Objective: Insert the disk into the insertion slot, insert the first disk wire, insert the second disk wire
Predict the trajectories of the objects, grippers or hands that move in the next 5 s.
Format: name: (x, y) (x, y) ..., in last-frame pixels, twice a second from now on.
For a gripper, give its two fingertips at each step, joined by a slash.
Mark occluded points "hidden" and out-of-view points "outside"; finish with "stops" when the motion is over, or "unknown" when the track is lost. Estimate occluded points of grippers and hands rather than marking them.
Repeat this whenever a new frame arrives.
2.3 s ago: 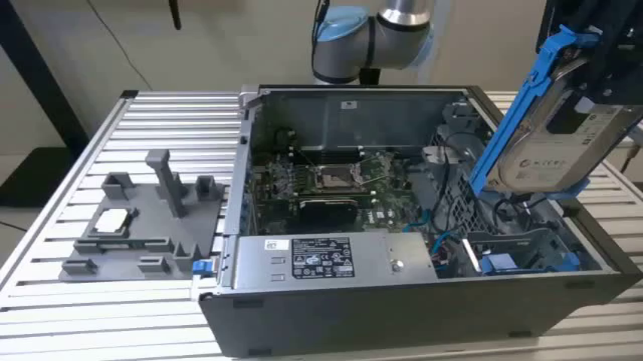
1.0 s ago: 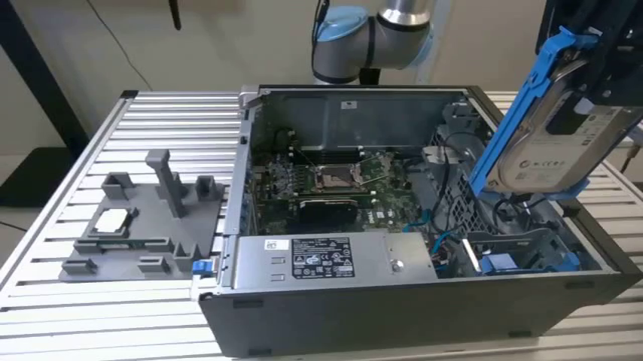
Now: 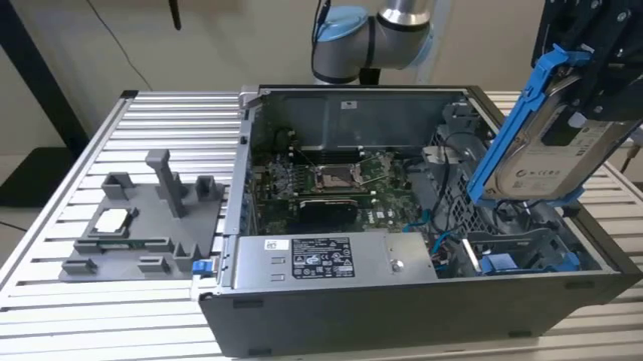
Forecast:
hard disk in blue caddy: (564, 136) (563, 141) (562, 144) (561, 147) (561, 149) (560, 150) (559, 152) (558, 154) (557, 156) (555, 160) (554, 163)
gripper: (537, 129)/(551, 144) (537, 133)/(551, 149) (536, 137)/(550, 153) (535, 140)/(549, 156) (535, 140)/(549, 156) (535, 141)/(549, 157) (534, 143)/(548, 158) (533, 143)/(547, 159) (532, 146)/(546, 162) (531, 150)/(544, 165) (529, 154)/(542, 169)

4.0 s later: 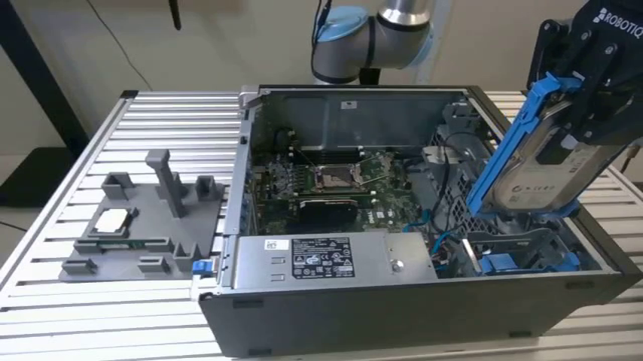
hard disk in blue caddy: (557, 156) (555, 160) (554, 163) (552, 166) (552, 166) (550, 169) (548, 171) (547, 173) stops
gripper: (532, 146)/(546, 162) (531, 150)/(544, 165) (529, 154)/(542, 169) (528, 155)/(541, 171) (527, 156)/(540, 172) (526, 158)/(539, 174) (524, 161)/(537, 177) (523, 162)/(536, 178) stops

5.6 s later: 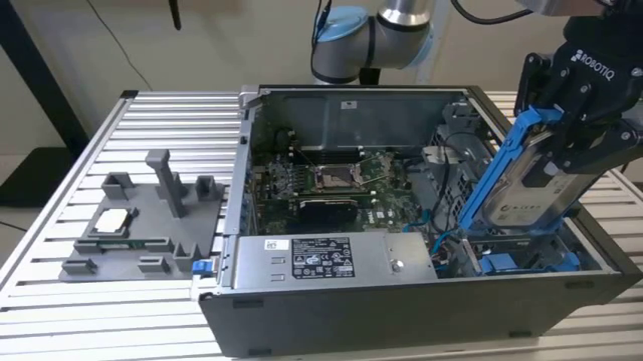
hard disk in blue caddy: (543, 179) (541, 182) (541, 185) (544, 188) (546, 191) (548, 195) (549, 199) (546, 205) (544, 210) (541, 216) (537, 224)
gripper: (519, 169)/(532, 185) (518, 172)/(530, 188) (519, 171)/(531, 187) (522, 172)/(534, 188) (525, 176)/(537, 192) (527, 182)/(539, 198) (529, 187)/(541, 203) (528, 192)/(540, 208) (525, 197)/(536, 214) (521, 203)/(532, 220) (519, 200)/(534, 222)

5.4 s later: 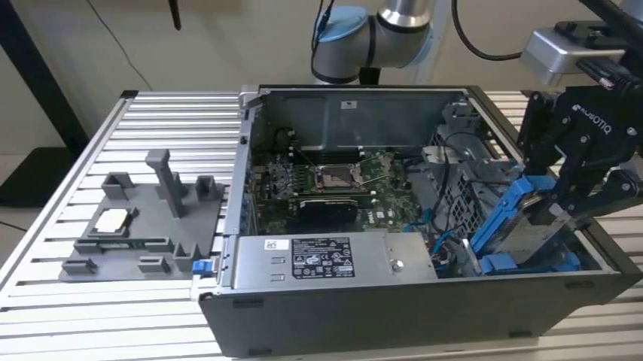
hard disk in blue caddy: (532, 232) (533, 232) (533, 231) (529, 226) (528, 225) (525, 229) (512, 251) (498, 273) stops
gripper: (521, 191)/(540, 218) (519, 187)/(541, 219) (515, 180)/(543, 221) (516, 187)/(534, 215) (518, 192)/(529, 210) (519, 190)/(530, 209) (521, 182)/(535, 206) stops

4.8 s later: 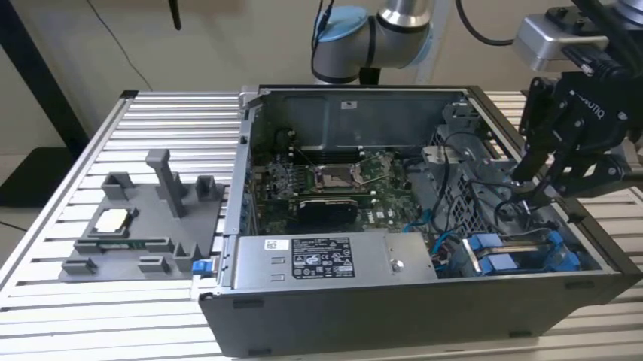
gripper: (521, 179)/(535, 202) (520, 180)/(534, 202) (520, 180)/(534, 202) (519, 181)/(533, 203) (520, 182)/(533, 205) (518, 185)/(531, 207) (513, 185)/(526, 206) (514, 188)/(523, 203) (516, 191)/(520, 199) stops

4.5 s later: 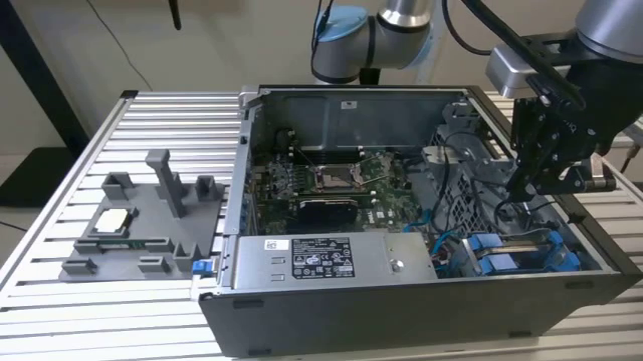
gripper: (516, 192)/(519, 198) (516, 192)/(519, 198) (518, 193)/(521, 199) (519, 196)/(523, 203) (521, 202)/(525, 208) (522, 206)/(526, 213) (524, 211)/(528, 218) (526, 216)/(529, 223) (529, 220)/(533, 227) (533, 221)/(537, 228) (535, 222)/(539, 229)

